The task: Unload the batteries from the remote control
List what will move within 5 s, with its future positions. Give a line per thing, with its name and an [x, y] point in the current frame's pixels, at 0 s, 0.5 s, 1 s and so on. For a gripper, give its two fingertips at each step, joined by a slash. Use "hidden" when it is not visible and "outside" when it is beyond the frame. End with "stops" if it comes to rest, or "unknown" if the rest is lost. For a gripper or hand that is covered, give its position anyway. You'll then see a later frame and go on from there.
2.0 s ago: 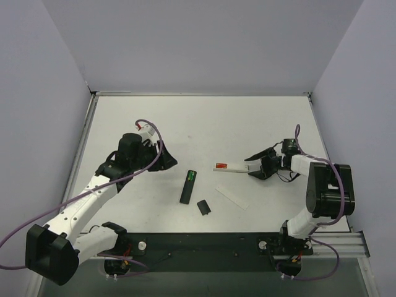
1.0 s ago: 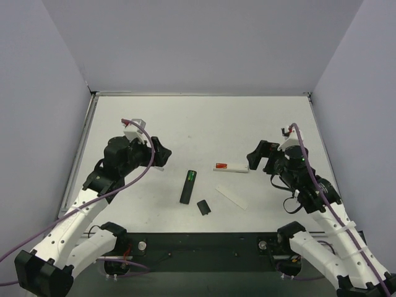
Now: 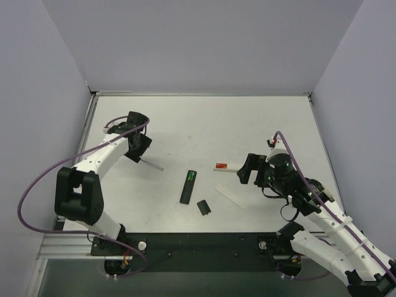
clear-handled screwdriver: [152, 165] [152, 165] [152, 165] [156, 170] [173, 167] [183, 171] [186, 172] [187, 173] [193, 171] [200, 168] [205, 167]
robot's left gripper: [139, 159]/[147, 148] [145, 162]/[150, 156] [146, 168]/[150, 163] [151, 169]/[151, 169] [168, 165]/[168, 165] [182, 170]/[183, 169] [185, 171]/[186, 171] [187, 171]/[187, 171] [183, 176]/[192, 164] [164, 159]/[173, 151] [175, 165]/[180, 160]
robot's right gripper: [238, 173]/[260, 174] [236, 174]/[258, 175] [235, 174]/[257, 175] [231, 172]/[249, 171] [209, 167]/[223, 156] [191, 187]/[198, 166] [190, 184]/[193, 169] [189, 178]/[189, 174] [192, 172]/[193, 169] [205, 170]/[206, 167] [204, 167]/[204, 164]

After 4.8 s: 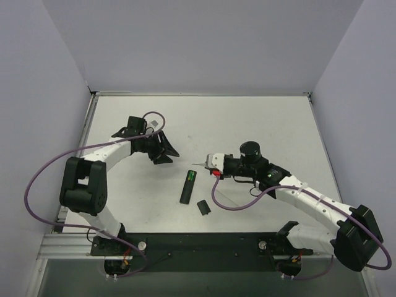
robot's left gripper: [172, 161]/[179, 155] [180, 171]/[183, 167] [182, 171]/[185, 168] [183, 172]/[185, 169] [187, 175]/[189, 173] [189, 177]/[191, 174] [184, 174]/[186, 172] [183, 183]/[185, 182] [186, 185]/[187, 184] [186, 188]/[188, 187] [186, 189]/[187, 188]
robot's right gripper: [205, 165]/[206, 162] [204, 171]/[204, 168] [201, 172]/[200, 169] [199, 172]/[198, 169] [198, 176]/[197, 173] [201, 176]/[200, 173] [203, 175]/[202, 172] [203, 175]/[202, 173] [203, 176]/[202, 174] [202, 175]/[201, 173] [201, 172]/[201, 169]

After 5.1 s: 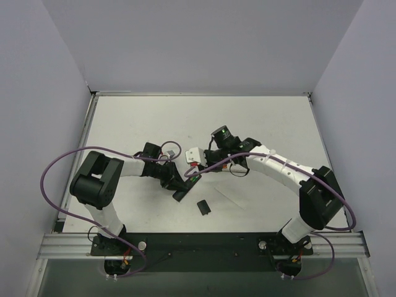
green battery: [194, 178] [194, 178] hidden hidden [192, 173] [194, 156] [188, 142] [183, 133] [181, 127] stops
robot's left gripper: [186, 189]/[187, 188] [186, 189]/[187, 188] [186, 189]/[187, 188] [186, 189]/[187, 188] [186, 189]/[187, 188] [187, 189]/[187, 189] [182, 166]/[184, 163] [175, 114]/[175, 114] [178, 122]/[178, 122] [177, 125]/[177, 125] [176, 129]/[176, 128]
robot's right gripper: [201, 170]/[200, 168] [201, 172]/[200, 169] [198, 173]/[197, 171] [197, 178]/[197, 176] [197, 182]/[197, 179] [198, 187]/[198, 184] [207, 173]/[208, 170] [207, 157]/[209, 155] stops

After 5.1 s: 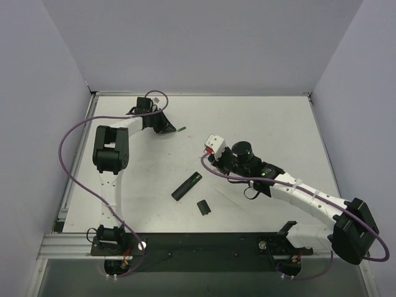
robot's left gripper: [175, 130]/[175, 130] [168, 141]/[168, 141] [179, 177]/[179, 176] [181, 186]/[181, 185] [181, 190]/[181, 190] stops
robot's right gripper: [209, 159]/[211, 157] [204, 176]/[205, 173] [205, 177]/[206, 174] [206, 177]/[206, 174] [205, 178]/[205, 175] [204, 178]/[204, 175] [202, 178]/[202, 175] [195, 175]/[195, 172] [197, 172]/[197, 169] [200, 177]/[200, 174] [200, 182]/[200, 179]

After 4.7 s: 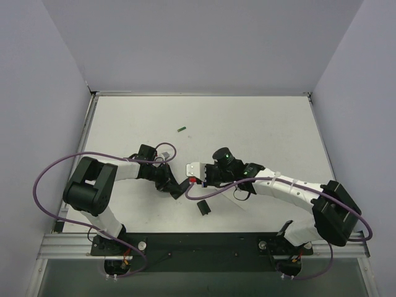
green battery: hidden hidden hidden hidden [197, 180] [197, 180] [197, 179] [197, 179] [195, 178] [191, 174] [184, 168]
robot's left gripper: [181, 190]/[182, 190] [182, 191]/[182, 191] [182, 191]/[182, 191] [182, 191]/[182, 191] [182, 191]/[182, 191] [182, 191]/[182, 191] [182, 191]/[182, 191] [182, 191]/[183, 191] [183, 192]/[184, 192] [184, 192]/[184, 192] [185, 183]/[185, 183]
robot's right gripper: [200, 179]/[200, 176] [200, 182]/[200, 179] [199, 185]/[199, 182] [199, 188]/[199, 185] [199, 190]/[200, 187] [201, 191]/[202, 188] [202, 191]/[203, 188] [202, 191]/[204, 188] [201, 189]/[203, 186] [207, 195]/[209, 193] [206, 194]/[208, 191]

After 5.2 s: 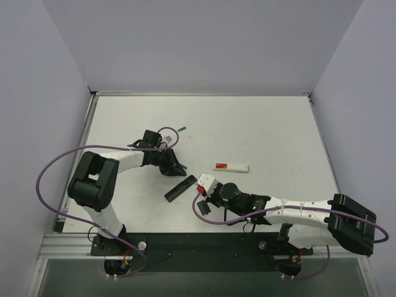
robot's left gripper: [185, 175]/[186, 174] [180, 173]/[181, 172] [178, 179]/[179, 179] [178, 181]/[179, 181] [178, 181]/[179, 181] [179, 182]/[179, 181] [179, 182]/[179, 181] [179, 182]/[179, 181] [179, 182]/[179, 181] [179, 182]/[180, 182] [182, 180]/[182, 180]

